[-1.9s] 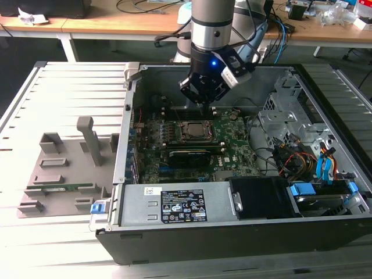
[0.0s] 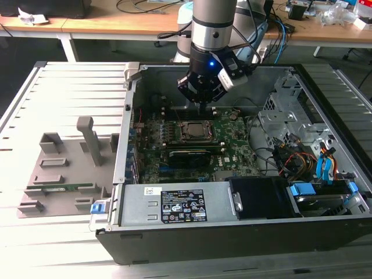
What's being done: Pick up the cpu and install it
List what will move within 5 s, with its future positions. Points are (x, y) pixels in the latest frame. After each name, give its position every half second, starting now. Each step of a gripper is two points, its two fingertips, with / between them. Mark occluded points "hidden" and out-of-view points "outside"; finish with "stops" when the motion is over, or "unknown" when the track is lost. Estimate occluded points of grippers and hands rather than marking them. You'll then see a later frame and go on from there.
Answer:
gripper: (201, 116)/(201, 116) (199, 116)/(199, 116) (195, 116)/(195, 116) (191, 116)/(191, 116) (188, 116)/(188, 116) (184, 117)/(183, 117) (180, 117)/(180, 117) (178, 117)/(178, 117) (175, 117)/(175, 117) (170, 115)/(170, 115) (167, 112)/(167, 112)

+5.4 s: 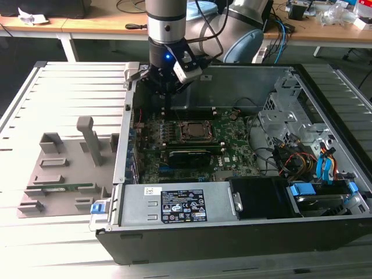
metal CPU socket lever: (177, 116) (178, 115) (179, 115) (180, 114) (183, 114) (191, 115) stops
gripper: (168, 109)/(168, 109) (171, 108)/(171, 108) (174, 108)/(174, 108) (176, 108)/(176, 108) (179, 108)/(179, 108) (182, 108)/(182, 108) (183, 108)/(183, 108) (183, 109)/(183, 109) (183, 110)/(183, 110) (183, 111)/(183, 111) (183, 114)/(183, 114)

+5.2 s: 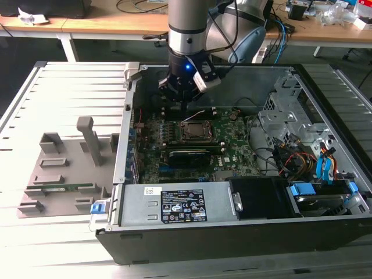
gripper: (183, 114)/(183, 114) (183, 116)/(183, 116) (183, 117)/(183, 117) (183, 119)/(183, 119) (185, 120)/(184, 120) (188, 120)/(188, 120) (192, 121)/(192, 121) (194, 122)/(194, 122) (198, 122)/(197, 122) (200, 123)/(199, 123) (201, 123)/(201, 123)

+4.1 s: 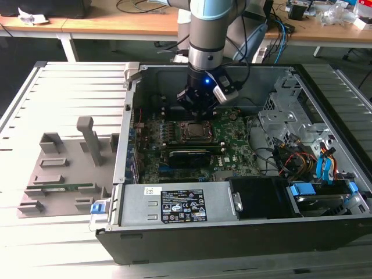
gripper: (198, 122)/(198, 123) (200, 123)/(200, 123) (201, 122)/(201, 122) (202, 121)/(201, 121) (202, 121)/(201, 121) (202, 125)/(202, 125) (204, 125)/(204, 125) stops

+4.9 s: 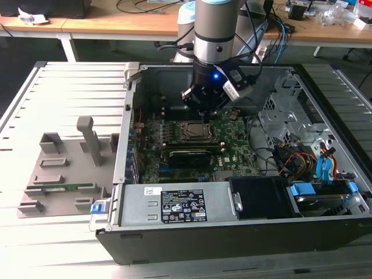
gripper: (206, 124)/(205, 124) (206, 126)/(206, 126) (207, 137)/(207, 137) (196, 139)/(196, 139) (190, 143)/(190, 143) (185, 144)/(185, 145) (182, 145)/(182, 145) (180, 145)/(180, 145) (180, 142)/(179, 142) (180, 139)/(179, 139) (180, 129)/(180, 129)

